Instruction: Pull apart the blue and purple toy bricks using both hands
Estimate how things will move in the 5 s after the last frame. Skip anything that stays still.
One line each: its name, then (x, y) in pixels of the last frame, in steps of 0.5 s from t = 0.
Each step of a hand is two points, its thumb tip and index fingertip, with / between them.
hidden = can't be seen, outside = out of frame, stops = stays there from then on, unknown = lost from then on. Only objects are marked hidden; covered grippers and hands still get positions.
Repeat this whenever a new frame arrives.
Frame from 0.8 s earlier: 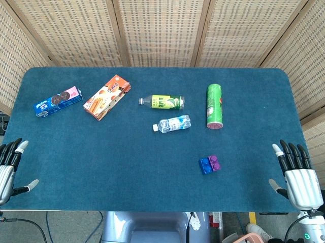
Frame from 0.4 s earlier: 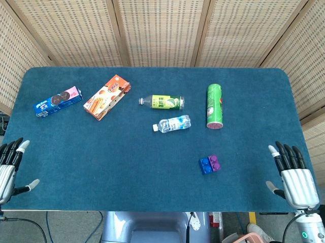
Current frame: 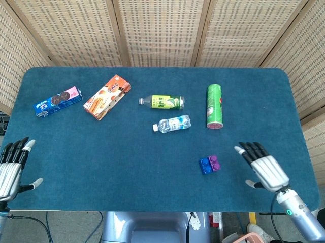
blue toy brick: (206, 166) (206, 166) (206, 166) (205, 164) (191, 154) (170, 137) (155, 137) (149, 138) (150, 139) (140, 134) (117, 127)
purple toy brick: (214, 163) (214, 163) (214, 163) (214, 162) (202, 153) (181, 137) (167, 137) (161, 138) (161, 139) (168, 134) (188, 132)
left robot hand: (42, 179)/(35, 140) (43, 179)/(37, 141) (43, 178)/(35, 140) (42, 178)/(34, 140) (54, 172)/(49, 133) (108, 153)/(113, 115) (133, 150)/(137, 113) (147, 150)/(151, 118) (152, 150)/(154, 125) (141, 145)/(141, 124) (119, 137)/(119, 116)
right robot hand: (246, 181)/(235, 147) (231, 178)/(215, 149) (220, 176)/(204, 153) (215, 171)/(205, 153) (201, 163)/(194, 144) (177, 147)/(179, 127) (162, 147)/(164, 127) (156, 148)/(157, 128) (156, 149)/(158, 129) (162, 144)/(164, 126) (182, 141)/(184, 124)

